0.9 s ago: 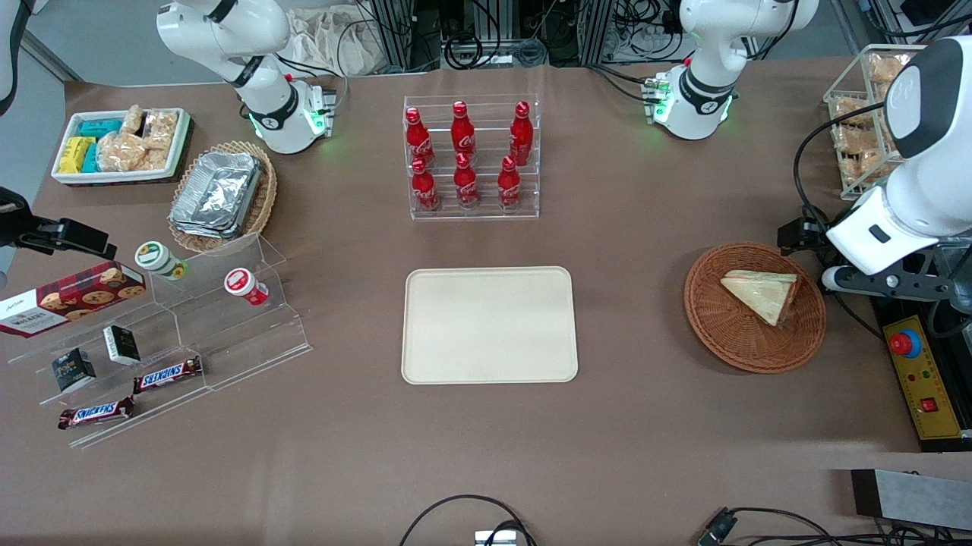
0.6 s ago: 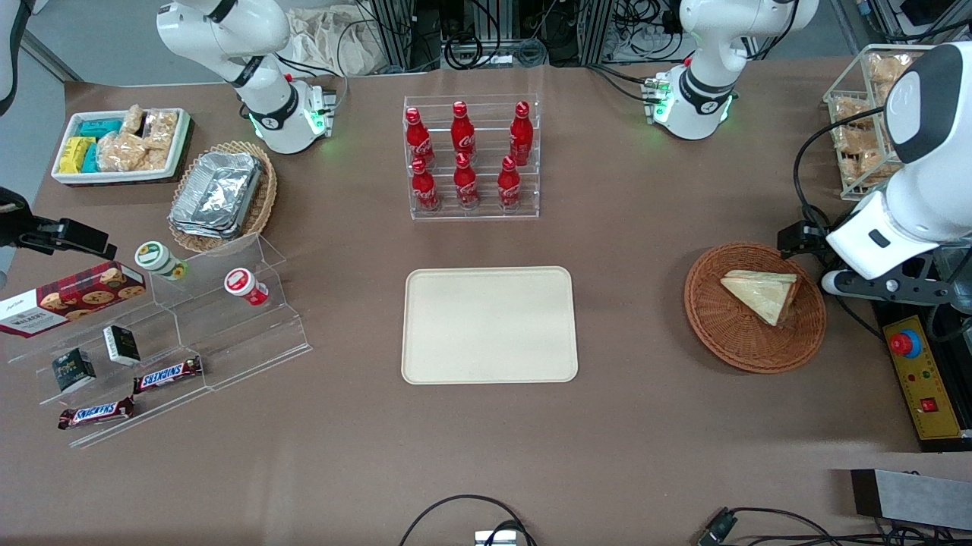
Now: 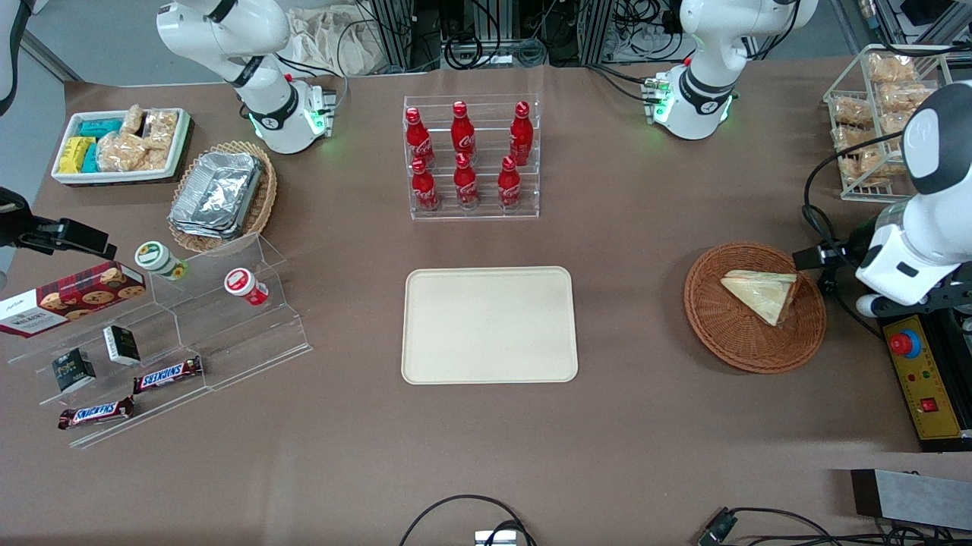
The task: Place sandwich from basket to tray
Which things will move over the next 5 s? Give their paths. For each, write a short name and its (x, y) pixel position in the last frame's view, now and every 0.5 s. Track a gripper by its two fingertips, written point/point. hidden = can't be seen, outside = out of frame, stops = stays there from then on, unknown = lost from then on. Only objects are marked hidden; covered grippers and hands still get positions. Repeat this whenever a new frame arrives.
triangular sandwich: (762, 293) (762, 293) (762, 293) (762, 293) (754, 296) (753, 300) (730, 299) hidden hidden hidden (551, 309)
gripper: (799, 266)/(854, 256) (804, 287)/(845, 268) (781, 294)/(811, 268) (763, 294)/(792, 268) (757, 302)/(774, 282) (756, 303)/(766, 293) (746, 296)/(755, 290) (618, 301)/(628, 299) (547, 307)/(556, 306) (543, 306)/(558, 305) (536, 319)/(579, 314)

